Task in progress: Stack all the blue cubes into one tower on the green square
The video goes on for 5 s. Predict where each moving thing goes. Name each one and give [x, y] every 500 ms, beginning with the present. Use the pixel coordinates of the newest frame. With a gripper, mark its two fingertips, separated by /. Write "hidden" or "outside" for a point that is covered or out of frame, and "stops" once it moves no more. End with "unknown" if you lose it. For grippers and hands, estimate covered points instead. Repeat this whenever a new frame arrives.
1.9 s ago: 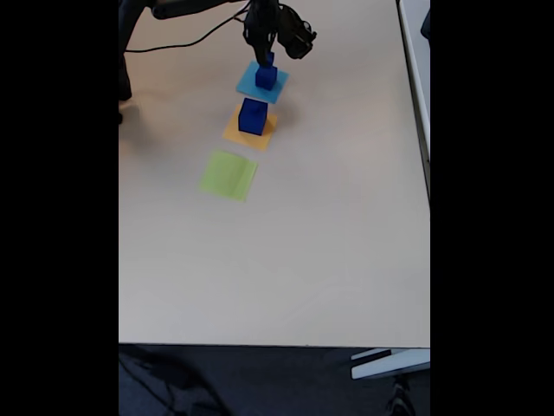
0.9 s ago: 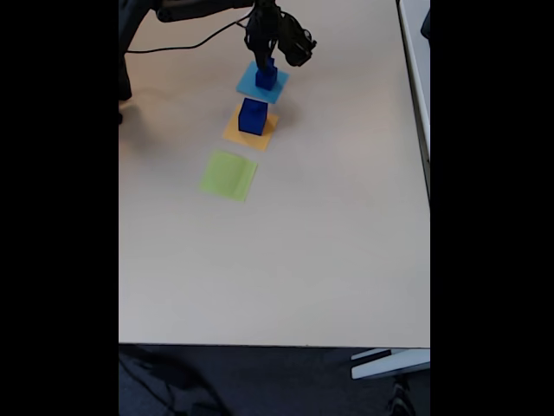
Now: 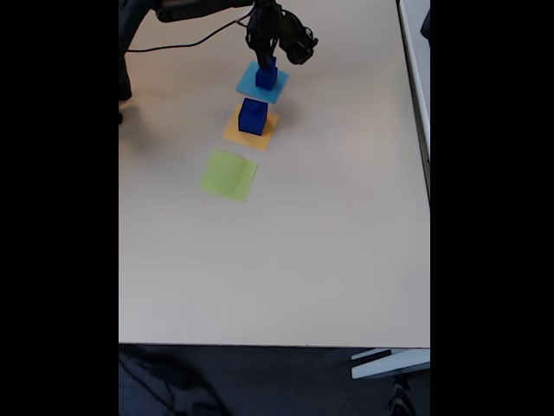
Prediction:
gripper: [271, 62]/[268, 67] [271, 62]/[268, 67] [271, 62]/[268, 67] [271, 62]/[268, 67] [271, 62]/[268, 67] [270, 62]/[267, 67] [270, 62]/[267, 68] [269, 64]/[265, 71] [269, 64]/[264, 73] [266, 64]/[260, 76] [270, 61]/[265, 74]

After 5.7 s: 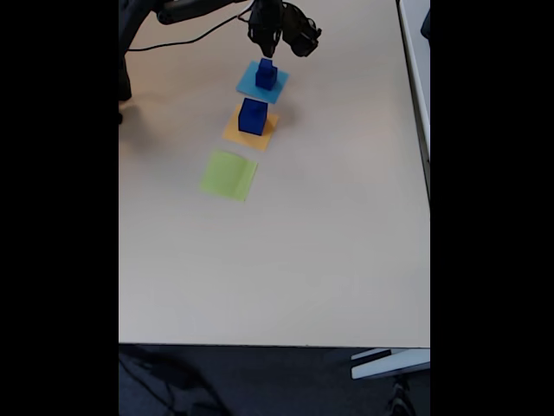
gripper: [273, 56]/[273, 56] [275, 54]/[275, 54] [267, 56]/[267, 56] [262, 56]/[262, 56] [258, 60]/[258, 60] stops

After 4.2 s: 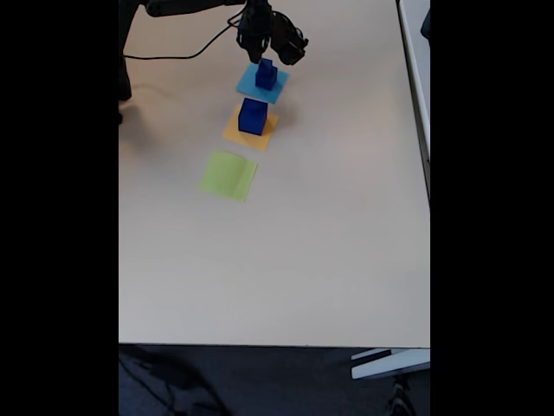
gripper: [259, 62]/[259, 62] [259, 62]/[259, 62] [255, 62]/[255, 62] [264, 81]/[264, 81] [267, 91]/[267, 91] [267, 95]/[266, 96] [266, 96]/[265, 105] [261, 100]/[260, 110] [258, 103]/[257, 112] [257, 103]/[256, 109] [258, 101]/[258, 103]

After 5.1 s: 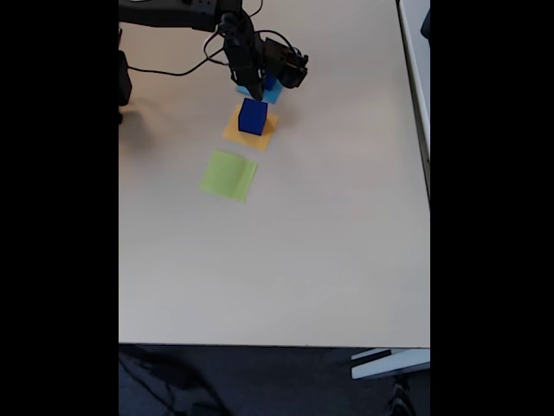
tiny blue cube: [260, 98] [277, 56] [273, 49] [268, 57] [267, 61] [267, 61] [267, 61] [267, 61] [267, 61] hidden hidden
gripper: [262, 95]/[262, 97] [281, 54]/[280, 56] [278, 48]/[277, 50] [272, 57]/[271, 59] [271, 59]/[270, 61] [271, 59]/[270, 61] [270, 59]/[270, 61] [271, 59]/[270, 62] [271, 60]/[270, 64] [289, 42]/[288, 55] [286, 70]/[284, 91]

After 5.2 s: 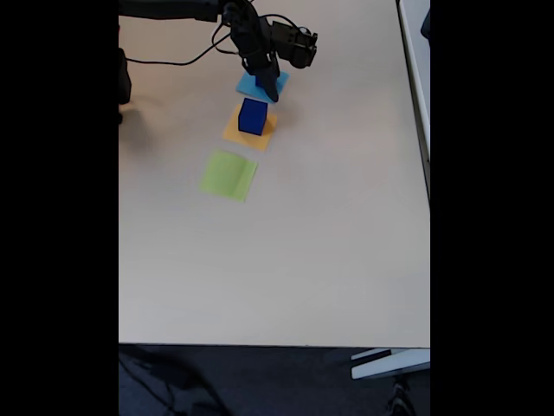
large blue cube: [253, 117] [253, 117] [253, 117] [253, 117] [253, 117] [253, 118] [250, 117] [253, 124] [238, 147] [232, 157] [230, 162]
gripper: [280, 78]/[279, 99] [270, 86]/[263, 117] [264, 88]/[254, 118] [256, 97]/[247, 128] [263, 104]/[256, 133] [260, 107]/[254, 133] [258, 109]/[253, 125] [259, 111]/[256, 128] [243, 137]/[237, 155] [239, 149]/[232, 167] [236, 151]/[228, 168]

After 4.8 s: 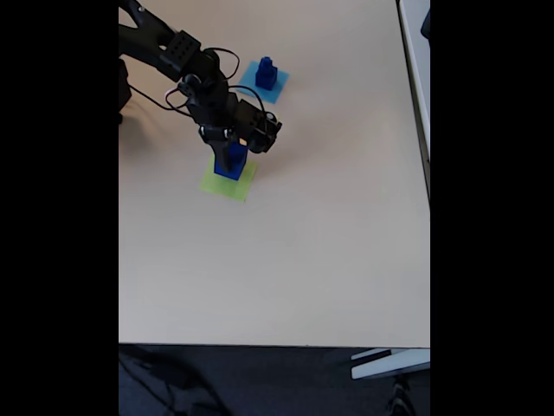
gripper: [238, 150]/[231, 167] [237, 152]/[230, 169] [236, 154]/[227, 175] [236, 153]/[226, 178] [262, 123]/[256, 145] [295, 69]/[290, 89] [276, 46]/[270, 65] [270, 48]/[266, 66] [270, 49]/[267, 65] [273, 54]/[270, 71] [275, 57]/[272, 73]

